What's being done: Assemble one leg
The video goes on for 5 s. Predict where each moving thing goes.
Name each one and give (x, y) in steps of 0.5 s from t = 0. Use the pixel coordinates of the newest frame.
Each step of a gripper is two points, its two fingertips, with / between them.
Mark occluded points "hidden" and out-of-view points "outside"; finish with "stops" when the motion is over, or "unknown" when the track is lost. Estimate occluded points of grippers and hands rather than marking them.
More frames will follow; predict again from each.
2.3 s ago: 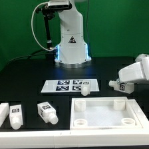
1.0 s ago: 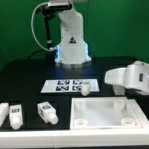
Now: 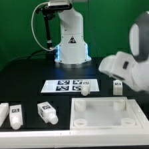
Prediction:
white table leg with tags: (118, 88) (118, 88) (118, 88) (118, 88) (118, 88) (118, 88) (118, 88) (118, 85) (117, 80) (116, 75) (114, 71)
gripper: (112, 80)/(129, 87) (110, 67)/(129, 75) (113, 71)/(132, 79) (110, 72)/(130, 80) (110, 77)/(131, 81) (109, 75)/(130, 79) (111, 86)/(130, 91) (108, 87)/(127, 92) (111, 88)/(123, 91) (113, 88)/(121, 90) (109, 72)/(119, 73)

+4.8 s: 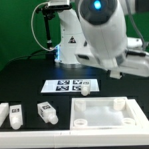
white table leg with tags: (116, 72) (113, 68) (112, 61) (117, 65) (121, 78) (125, 91) (129, 95) (128, 100) (130, 105) (130, 107) (129, 109)
gripper: (111, 72)/(121, 74) (112, 73)/(122, 74) (98, 49)/(110, 48) (109, 54)/(122, 53) (128, 67)/(141, 66) (120, 80)/(133, 80) (123, 79)/(136, 78) (121, 86)/(134, 85) (126, 91)/(139, 91) (124, 95)/(137, 95) (120, 96)/(141, 96)

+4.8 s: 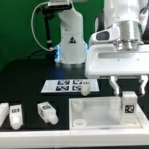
gripper: (124, 95)/(137, 95) (118, 95)/(147, 94) (111, 99)/(140, 98) (119, 105)/(147, 104) (125, 104)/(138, 105) (119, 106)/(130, 109) (122, 104)/(127, 108) (118, 103)/(131, 110) (115, 105)/(141, 110) (117, 105)/(142, 107) (123, 105)/(135, 107)

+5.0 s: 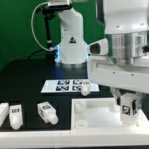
gripper: (123, 105)/(135, 107) (128, 104)/(130, 110) (131, 102)/(131, 112) (128, 104)/(148, 112) (123, 106)/outside (128, 107)/(139, 110) (129, 107)/(134, 112) (130, 106)/(134, 114) (119, 107)/(141, 114) (115, 109)/(144, 111) (122, 110)/(135, 111)

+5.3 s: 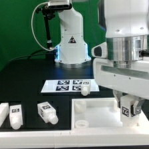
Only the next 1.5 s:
gripper: (125, 109)/(134, 112) (130, 108)/(130, 113) (130, 108)/(129, 113) (125, 102)/(138, 111)

